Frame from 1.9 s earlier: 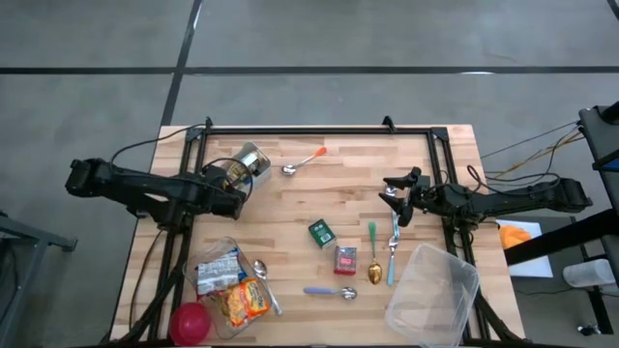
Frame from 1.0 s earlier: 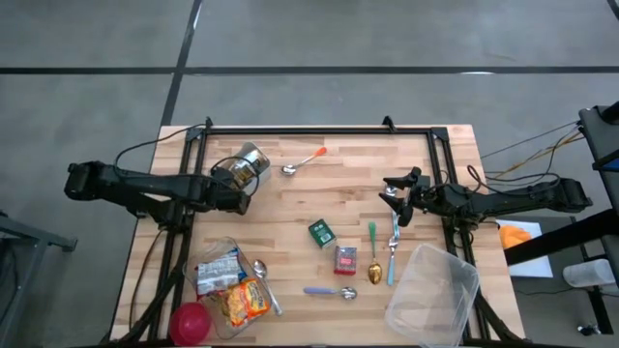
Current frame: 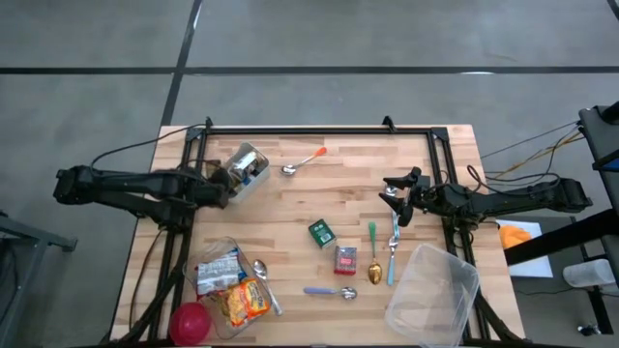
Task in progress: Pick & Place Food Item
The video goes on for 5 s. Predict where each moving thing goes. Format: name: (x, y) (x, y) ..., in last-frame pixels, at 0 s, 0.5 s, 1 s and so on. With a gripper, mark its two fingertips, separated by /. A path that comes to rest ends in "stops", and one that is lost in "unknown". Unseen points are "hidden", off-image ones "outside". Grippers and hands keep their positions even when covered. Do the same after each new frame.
yellow-capped spice jar: (215, 178) (215, 180) hidden hidden hidden hidden (225, 186) stops
robot's left gripper: (212, 193)/(222, 185) (220, 194)/(225, 182) (228, 194)/(233, 181) (232, 193)/(237, 181) (231, 196)/(237, 182) (229, 197)/(237, 179) (229, 185)/(244, 172) (254, 163)/(269, 173) (295, 197)/(292, 219) (318, 217)/(308, 237) (326, 224)/(316, 241)

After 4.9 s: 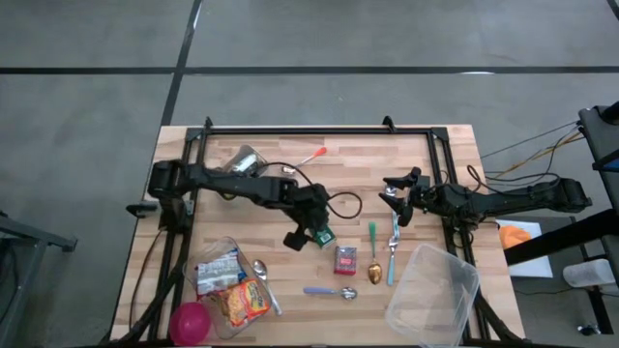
small green box: (321, 233) (322, 232) (317, 229) (304, 220) (291, 214) (290, 214) hidden hidden hidden hidden hidden
robot's left gripper: (326, 223)/(316, 241) (327, 228)/(315, 244) (325, 221)/(316, 238) (309, 211)/(308, 230) (293, 209)/(303, 225) (298, 205)/(302, 223) (299, 211)/(293, 229) (300, 207)/(294, 226) (299, 209)/(294, 227) (296, 211)/(291, 229) (296, 213)/(292, 226)

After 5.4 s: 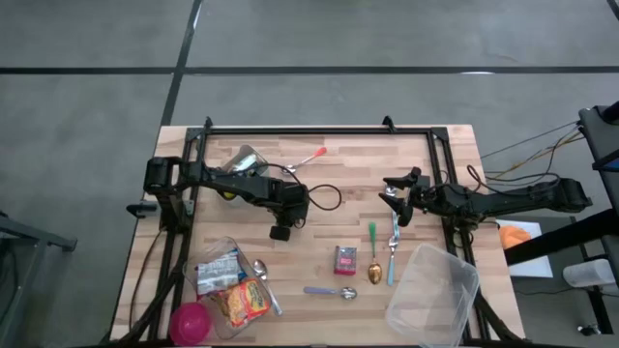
robot's left gripper: (296, 214)/(294, 221) (296, 212)/(295, 219) (286, 188)/(289, 195) (260, 162)/(266, 168) (253, 165)/(259, 170) (253, 168)/(258, 173) (253, 171)/(258, 176) (251, 169)/(261, 177) (253, 167)/(262, 176) (257, 163)/(267, 171) (276, 167)/(283, 178)

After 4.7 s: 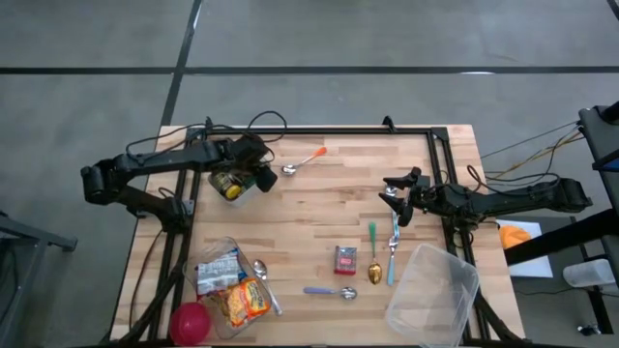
small pink box: (345, 260) (345, 260) (345, 260) (345, 260) (345, 260) (338, 257) (317, 244) hidden hidden hidden (291, 217)
robot's left gripper: (263, 164)/(272, 173) (289, 173)/(294, 186) (319, 213)/(318, 230) (346, 239)/(346, 255) (349, 243)/(348, 259) (338, 237)/(338, 252) (310, 226)/(314, 239) (289, 209)/(297, 221) (279, 202)/(289, 211) (289, 201)/(300, 211) (282, 198)/(296, 196)

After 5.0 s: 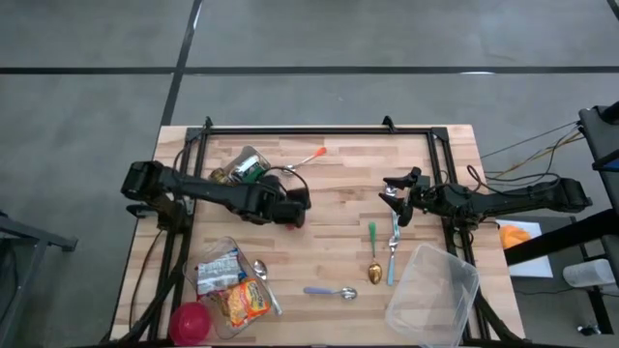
small pink box: (291, 217) (291, 217) (291, 217) (291, 217) (291, 217) (291, 217) (291, 217) (291, 215) (288, 208) (285, 201) hidden
robot's left gripper: (282, 198)/(296, 196) (283, 201)/(302, 197) (282, 207)/(302, 196) (280, 217)/(299, 203) (283, 218)/(302, 205) (283, 220)/(301, 207) (282, 222)/(301, 209) (284, 220)/(299, 210) (285, 220)/(299, 211) (285, 212)/(300, 205) (275, 178)/(291, 183)

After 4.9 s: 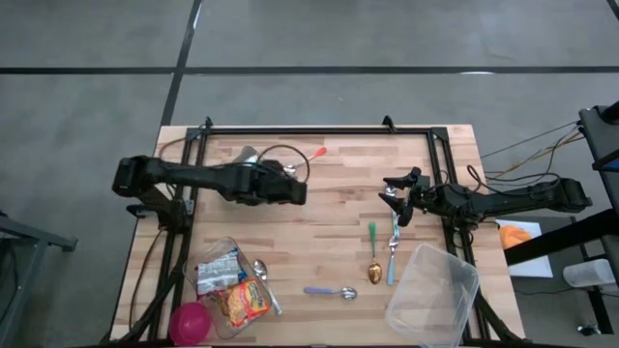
robot's left gripper: (278, 186)/(295, 188) (262, 163)/(275, 178) (241, 144)/(253, 158) (234, 147)/(246, 159) (240, 154)/(251, 165) stops

